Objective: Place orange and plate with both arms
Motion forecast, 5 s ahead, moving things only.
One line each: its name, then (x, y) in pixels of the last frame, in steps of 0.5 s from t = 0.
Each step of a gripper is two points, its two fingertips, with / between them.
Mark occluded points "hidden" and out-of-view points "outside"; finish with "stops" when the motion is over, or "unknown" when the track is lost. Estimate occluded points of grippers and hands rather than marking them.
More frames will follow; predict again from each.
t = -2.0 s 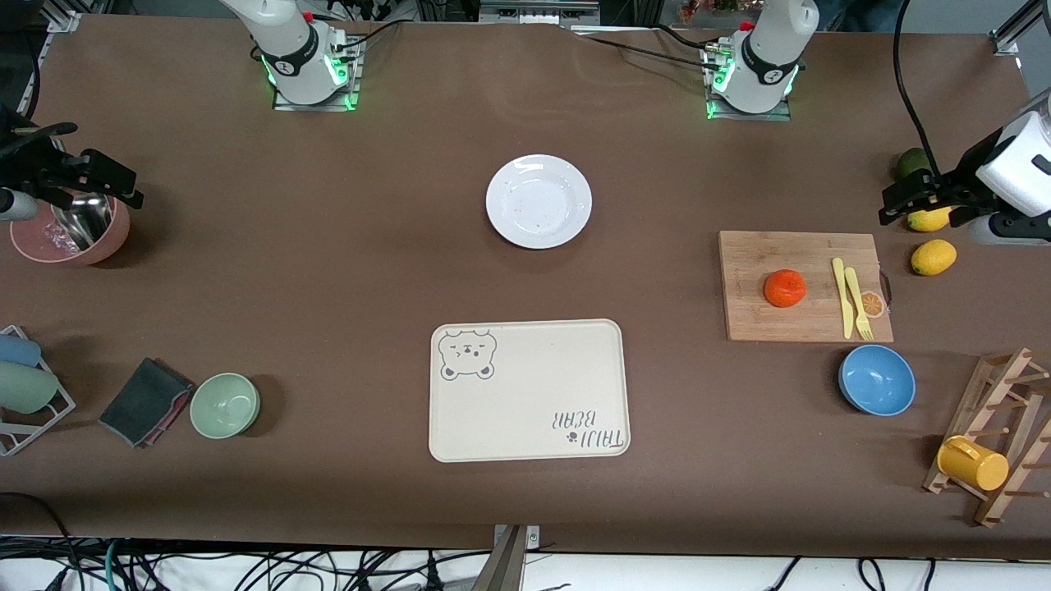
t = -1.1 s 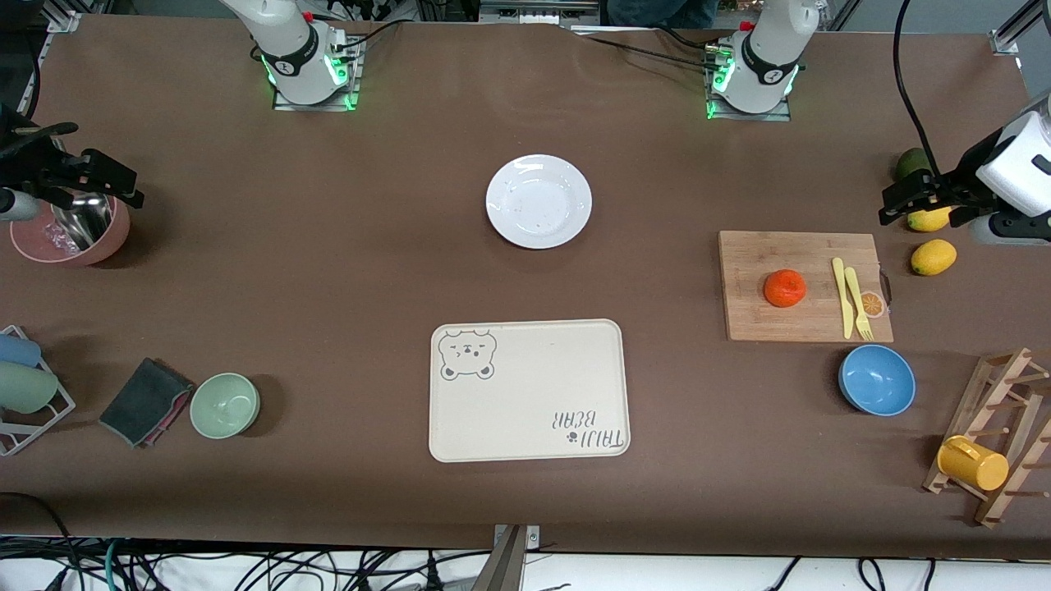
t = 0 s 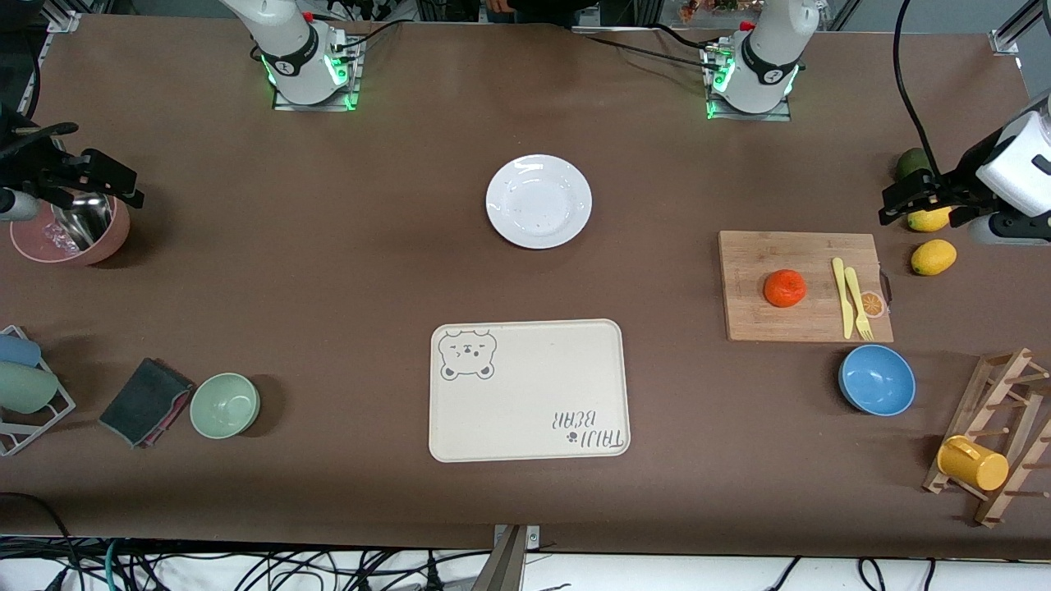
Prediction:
robot's left gripper: (884, 217)/(949, 220) (884, 217)/(949, 220) (884, 217)/(949, 220) (884, 217)/(949, 220) (884, 217)/(949, 220) (884, 217)/(949, 220) (882, 216)/(946, 218) (833, 225)/(892, 231) (796, 267)/(847, 271) (765, 278)/(809, 283) (768, 282)/(811, 285)

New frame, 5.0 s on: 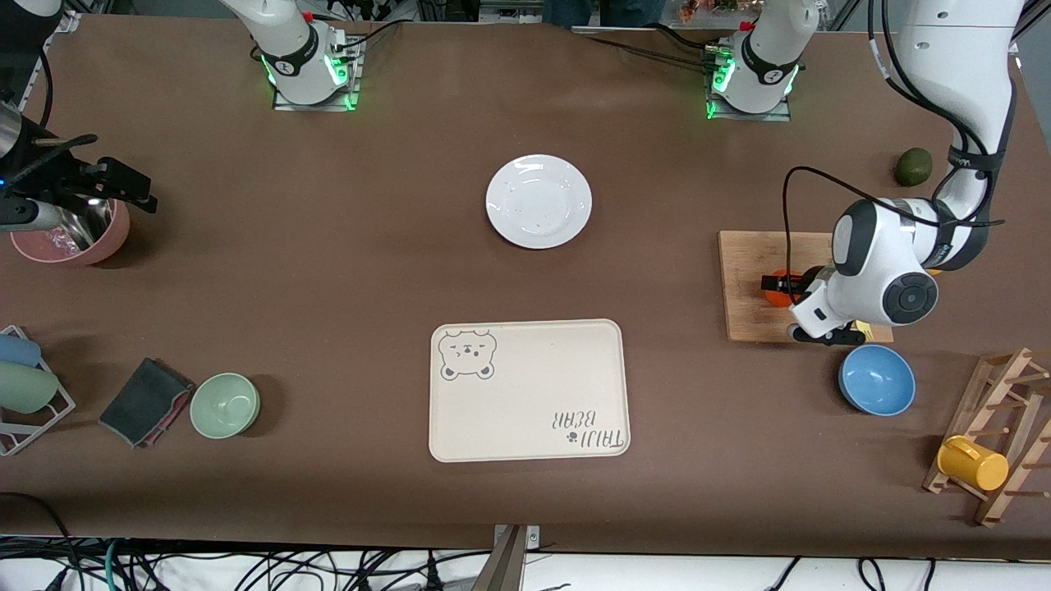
orange: (785, 289) (785, 289) (760, 282) (687, 262) (621, 245) hidden (530, 209) stops
robot's left gripper: (768, 282)/(811, 285) (765, 281)/(807, 283) (766, 283)/(797, 285) (719, 282)/(751, 282) (591, 237)/(622, 230) (509, 198)/(536, 188) (514, 214)/(548, 199) (541, 232)/(578, 209) (700, 284)/(746, 265) (801, 310)/(850, 294) (867, 288)/(922, 271)
robot's right gripper: (88, 209)/(151, 207) (88, 209)/(151, 207) (88, 209)/(151, 207) (87, 210)/(151, 208) (91, 211)/(154, 208) (90, 214)/(153, 211) (90, 215)/(153, 212) (94, 216)/(158, 212) (91, 215)/(155, 212) (161, 194)/(214, 184) (337, 226)/(370, 216)

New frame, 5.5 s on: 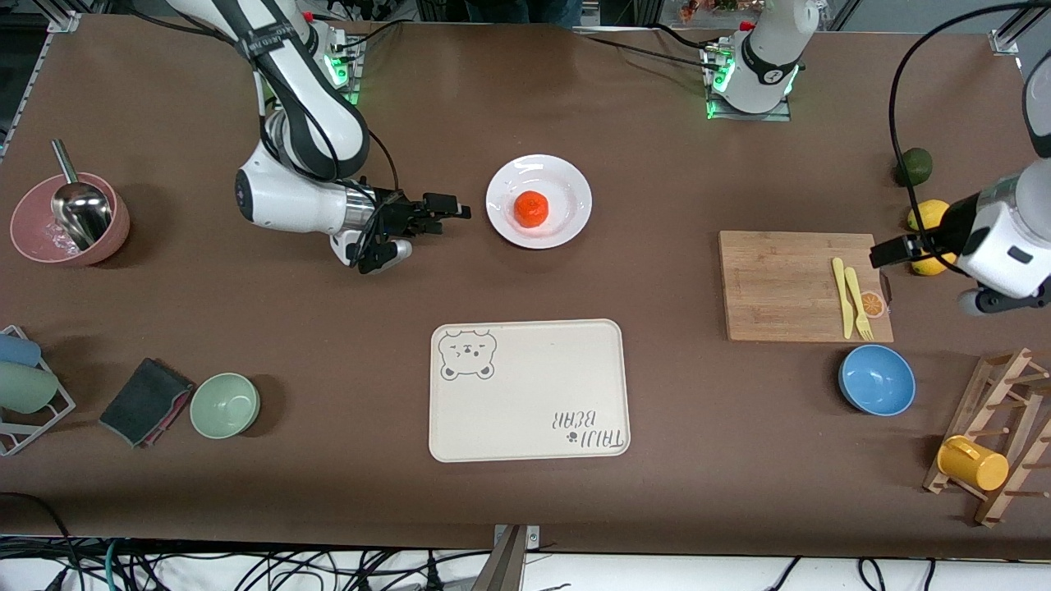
orange: (530, 209) (530, 209) (531, 208) (532, 207) (539, 227) (546, 247) (536, 330) (537, 385) (540, 393) stops
white plate: (539, 202) (539, 202) (539, 202) (542, 200) (550, 220) (557, 241) (549, 325) (550, 379) (554, 386) stops
robot's left gripper: (875, 258)/(936, 245) (894, 212)/(958, 214) (892, 214)/(957, 217) stops
robot's right gripper: (441, 229)/(468, 214) (473, 226)/(494, 210) (487, 223)/(503, 211) (499, 213)/(505, 209) (505, 211)/(507, 210) (514, 241)/(515, 240) (503, 319)/(504, 318) (507, 370)/(508, 371) (501, 379)/(513, 377) (465, 387)/(500, 366) (347, 359)/(389, 329)

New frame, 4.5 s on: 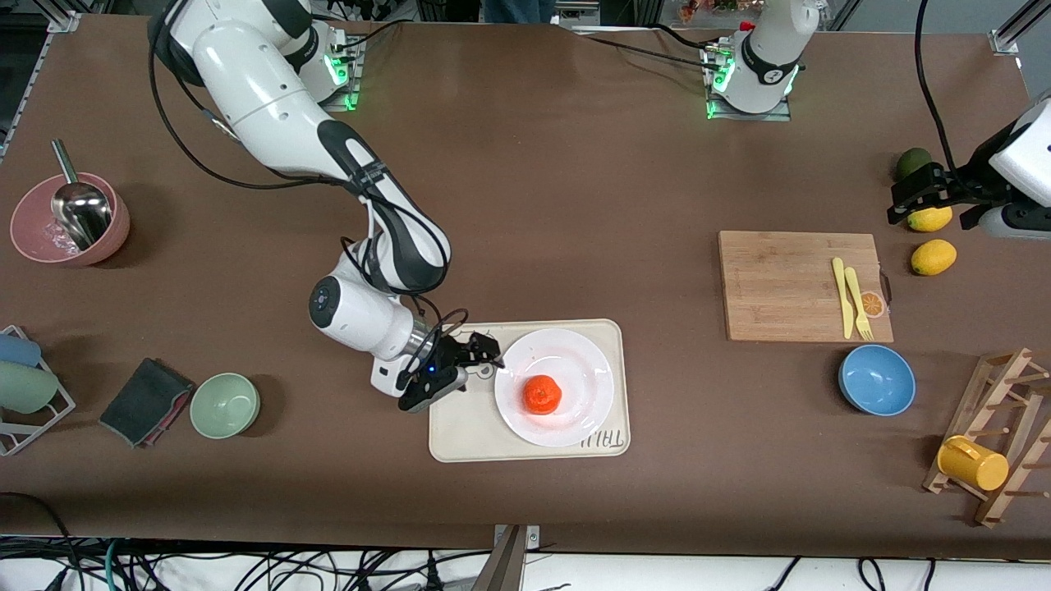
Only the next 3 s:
robot's right gripper: (464, 387)/(499, 365) (344, 358)/(386, 327) (190, 282)/(245, 260) (130, 244)/(191, 231) (58, 194)/(128, 186) (46, 182)/(114, 182) (40, 181)/(108, 181)

